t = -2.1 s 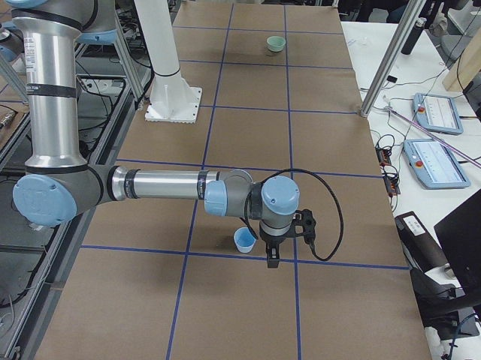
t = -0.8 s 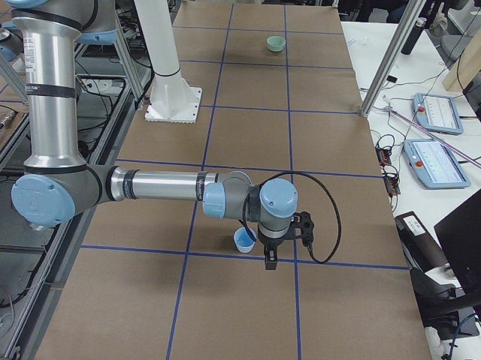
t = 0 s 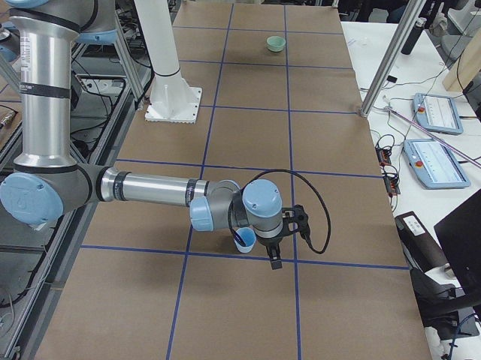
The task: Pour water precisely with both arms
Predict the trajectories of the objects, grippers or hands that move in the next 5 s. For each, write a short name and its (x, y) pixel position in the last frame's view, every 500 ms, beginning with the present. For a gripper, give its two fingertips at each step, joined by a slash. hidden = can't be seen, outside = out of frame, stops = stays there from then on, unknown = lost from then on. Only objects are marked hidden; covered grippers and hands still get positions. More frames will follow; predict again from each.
pale green bowl: (276, 43) (276, 43) (276, 43) (276, 43) (276, 47) (277, 55) (279, 64) (274, 78) (269, 93) (265, 104) (265, 104)
robot's left gripper: outside (285, 13)/(282, 19) (279, 29)/(277, 35) (277, 36)/(276, 41) (277, 40)/(277, 40) (280, 40)/(280, 40) (278, 58)/(278, 58) (271, 82)/(271, 82) (265, 96)/(265, 96) (265, 97)/(265, 98) (269, 85)/(269, 92)

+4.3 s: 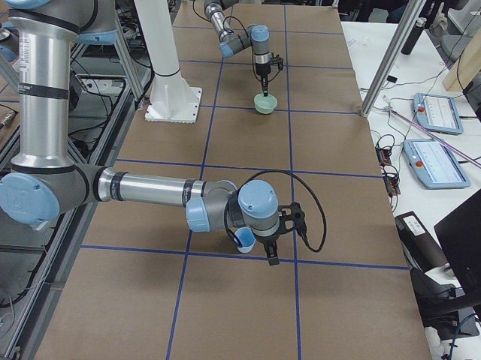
robot's left gripper: (264, 97)/(264, 98) (267, 91)/(267, 97) (270, 63)/(268, 71) (278, 28)/(273, 35) outside/(278, 6) outside stops
robot's right gripper: (268, 230)/(274, 258) (269, 228)/(275, 255) (272, 215)/(275, 243) (267, 195)/(265, 220) (266, 181)/(261, 203) (262, 175)/(254, 194) (258, 185)/(246, 201) (250, 198)/(234, 212) (249, 213)/(231, 226) (247, 220)/(229, 233) (246, 231)/(228, 243)

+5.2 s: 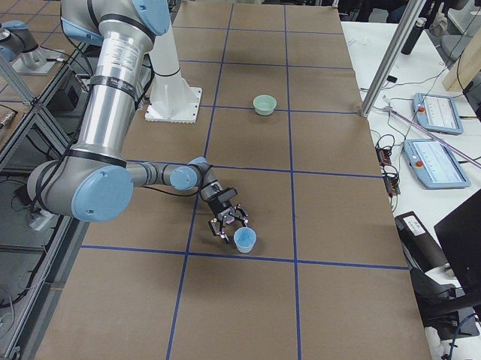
light blue cup: (245, 240) (245, 241) (244, 242) (244, 245) (244, 248) (249, 247) (259, 233) (270, 203) (281, 172) (287, 145) (278, 124)
robot's right gripper: (248, 232)/(230, 244) (248, 236)/(230, 248) (251, 240)/(232, 251) (254, 243)/(236, 254) (255, 250)/(239, 259) (258, 250)/(243, 259) (271, 238)/(258, 249) (289, 208)/(280, 220) (293, 174)/(289, 186) (290, 138)/(291, 148) (279, 118)/(286, 126)

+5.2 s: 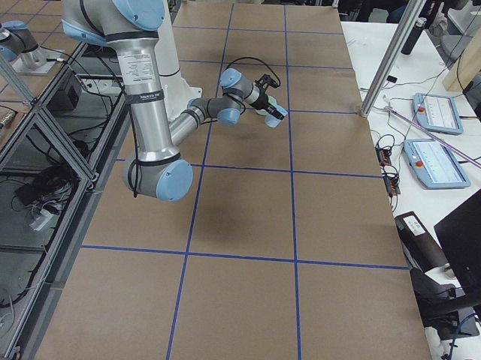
light blue cup: (275, 116) (269, 111) (264, 106) (263, 103) (263, 101) (261, 99) (259, 98) (258, 97) (260, 94) (262, 92) (269, 90)
robot's right gripper: (274, 111)/(282, 118) (265, 100)/(275, 104) (263, 101)/(274, 105) (262, 101)/(273, 104) (261, 98)/(272, 101) (259, 97)/(270, 99) (257, 96)/(268, 99) (256, 96)/(267, 98) (256, 94)/(267, 97) (259, 90)/(269, 95) (270, 84)/(278, 92)

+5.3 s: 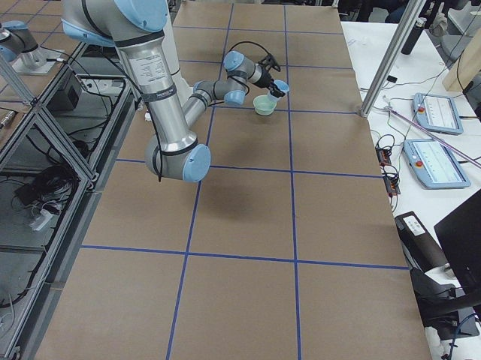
light blue cup: (278, 90) (283, 115) (282, 147) (279, 179) (278, 184) (278, 187) (277, 187) (277, 187) (277, 187) hidden hidden
robot's left gripper: outside outside outside outside outside outside outside outside outside outside/(279, 0) (284, 12)/(283, 17)
robot's right gripper: (279, 87)/(284, 96) (286, 109)/(289, 120) (284, 143)/(285, 154) (282, 175)/(283, 187) (280, 181)/(282, 195) (284, 176)/(286, 192) (295, 170)/(297, 187) (304, 178)/(307, 196) (304, 194)/(309, 214) (302, 210)/(308, 233) (292, 227)/(299, 252)

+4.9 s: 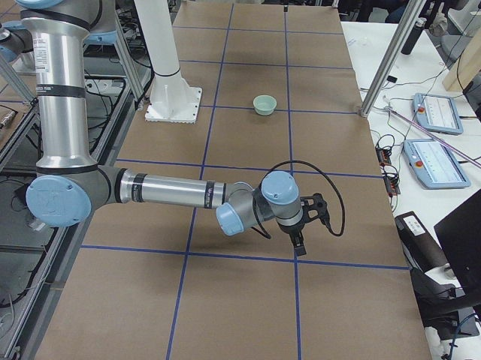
pale green bowl: (265, 105) (265, 105) (265, 105) (265, 105) (265, 105) (265, 105) (265, 105) (265, 105) (267, 83) (269, 61) (268, 47)
robot's left gripper: (284, 8)/(283, 13) (283, 29)/(281, 35) (276, 48)/(274, 56) (271, 60)/(269, 68) (265, 78)/(262, 88) (262, 90)/(263, 99) (262, 95)/(263, 102) (262, 98)/(262, 98) (266, 83)/(266, 83) (270, 57)/(269, 57) (270, 40)/(270, 41)
robot's right gripper: (294, 225)/(301, 250) (284, 234)/(290, 261) (276, 238)/(282, 265) (269, 245)/(277, 271) (270, 245)/(278, 272) (270, 245)/(278, 271) (269, 247)/(277, 273) (269, 247)/(277, 274) (266, 249)/(274, 276) stops

